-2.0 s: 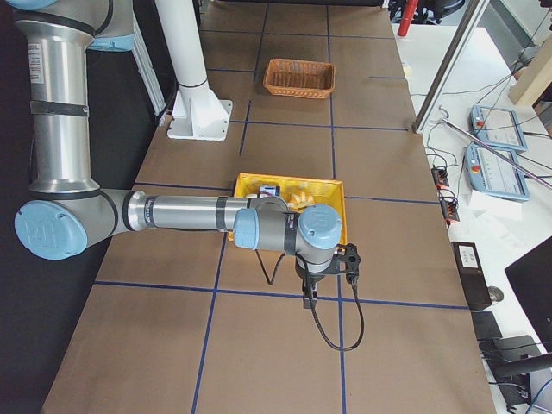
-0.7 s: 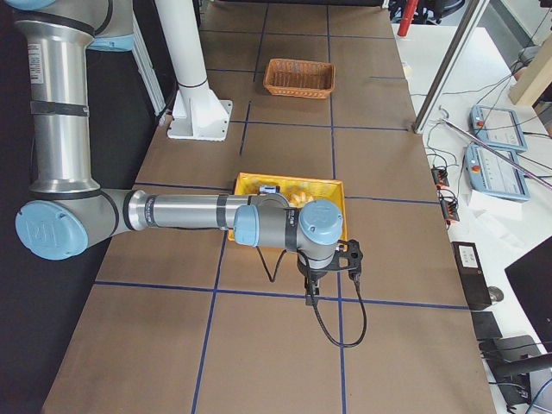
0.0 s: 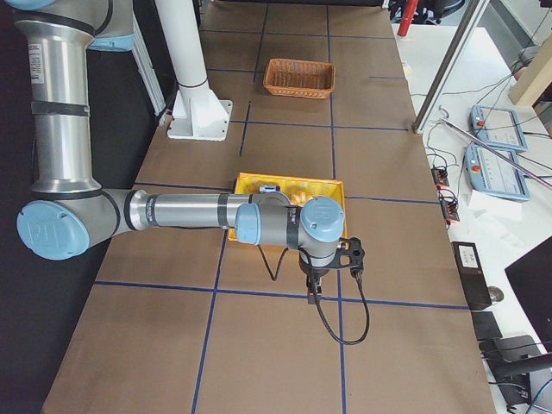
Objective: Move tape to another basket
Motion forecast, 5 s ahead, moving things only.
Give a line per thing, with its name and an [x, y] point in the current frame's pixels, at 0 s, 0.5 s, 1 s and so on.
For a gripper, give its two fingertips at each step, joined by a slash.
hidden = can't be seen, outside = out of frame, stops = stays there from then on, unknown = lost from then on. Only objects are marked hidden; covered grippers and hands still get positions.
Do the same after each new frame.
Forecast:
robot's right gripper: [312, 265]/[313, 297] [323, 253]/[325, 285] [327, 221]/[330, 251] [318, 191]/[319, 216] [317, 198]/[318, 220] [316, 209]/[317, 230] [313, 216]/[313, 234] [311, 220]/[311, 237] [308, 224]/[308, 241] [307, 226]/[308, 241] [311, 234]/[311, 238]

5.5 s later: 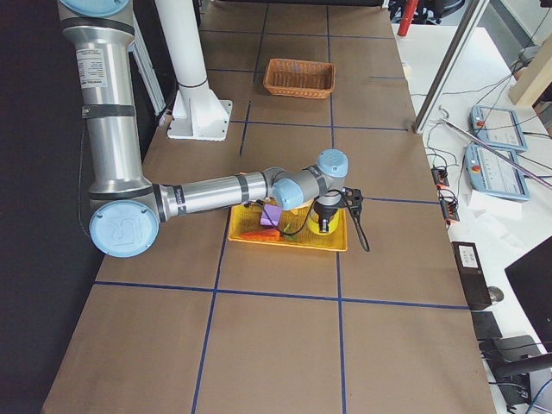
yellow tape roll: [323, 221] [334, 194] [337, 160] [334, 129] [326, 106] [320, 92] [312, 80] [298, 68] [285, 55] [273, 45] [273, 43]
robot's left gripper: outside outside outside [326, 7]/[326, 10] [323, 17]/[326, 16] [321, 25]/[324, 20] [314, 34]/[320, 23] [310, 33]/[319, 17] [300, 33]/[309, 15] [294, 31]/[303, 12] [289, 32]/[298, 12]
robot's right gripper: [322, 227]/[322, 232] [330, 201]/[330, 206] [336, 162]/[335, 166] [331, 135]/[330, 140] [324, 116]/[322, 120] [316, 104]/[314, 109] [310, 92]/[309, 97] [301, 78]/[300, 83] [282, 63]/[281, 67] [271, 55]/[270, 60] [270, 52]/[269, 57]

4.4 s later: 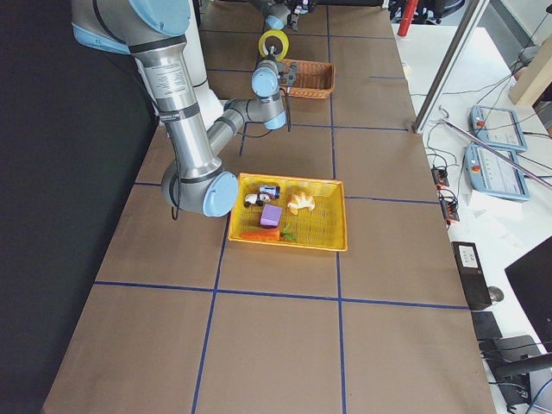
yellow tape roll: [273, 45] [273, 43] [273, 41] [273, 41] [273, 41] [273, 41] [273, 41] [274, 41] [279, 37] [283, 34] [289, 32]
robot's left gripper: [296, 32]/[305, 12] [290, 32]/[299, 12] [282, 35]/[292, 15] [275, 40]/[285, 20] [275, 39]/[285, 19] [276, 39]/[285, 22] [278, 36]/[283, 27] [279, 34]/[281, 29] [279, 34]/[281, 30] [285, 30]/[288, 25] [295, 27]/[298, 22]
robot's right gripper: [272, 56]/[271, 61] [269, 52]/[268, 57] [271, 53]/[271, 58] [271, 53]/[271, 57] [271, 53]/[271, 58] [271, 52]/[271, 57] [271, 51]/[271, 56] [273, 48]/[271, 58] [274, 42]/[270, 64] [274, 46]/[270, 68] [278, 58]/[274, 81]

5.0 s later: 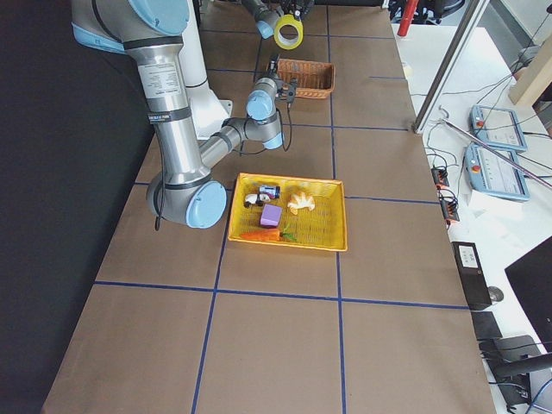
yellow tape roll: [289, 32] [298, 38] [307, 45] [304, 47] [301, 48] [299, 54] [298, 64] [297, 74] [296, 79] stops
robot's left gripper: [294, 26]/[297, 22] [305, 32]/[308, 28] [312, 43]/[313, 40] [311, 44]/[312, 42] [307, 49]/[308, 49] [293, 59]/[293, 61] [287, 74]/[287, 76] [296, 81]/[295, 83] [298, 84]/[297, 87] [300, 77]/[299, 86] [310, 51]/[307, 62]
robot's right gripper: [277, 58]/[273, 80] [299, 71]/[296, 94] [321, 102]/[320, 125] [333, 129]/[333, 151] [330, 149]/[333, 166] [327, 167]/[335, 183] [327, 173]/[334, 193] [328, 176]/[333, 197] [331, 175]/[337, 197] [331, 177]/[336, 199] [324, 191]/[329, 215]

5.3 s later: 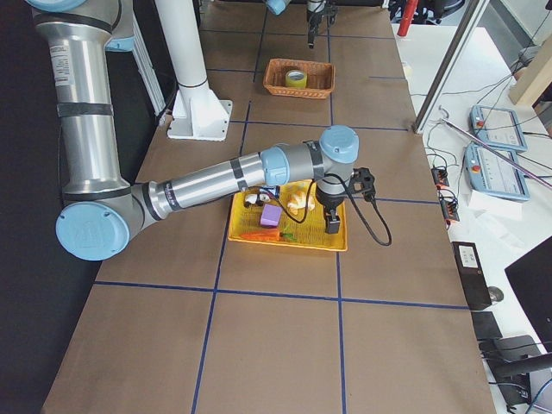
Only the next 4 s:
robot's left gripper: [315, 38]/[311, 50] [318, 11]/[313, 20] outside/[305, 4] outside/[304, 2] stops
robot's right gripper: [323, 204]/[329, 231] [314, 239]/[319, 269] [299, 259]/[302, 291] [298, 261]/[300, 292] [298, 261]/[301, 292] [297, 263]/[299, 295] [295, 268]/[296, 300] stops

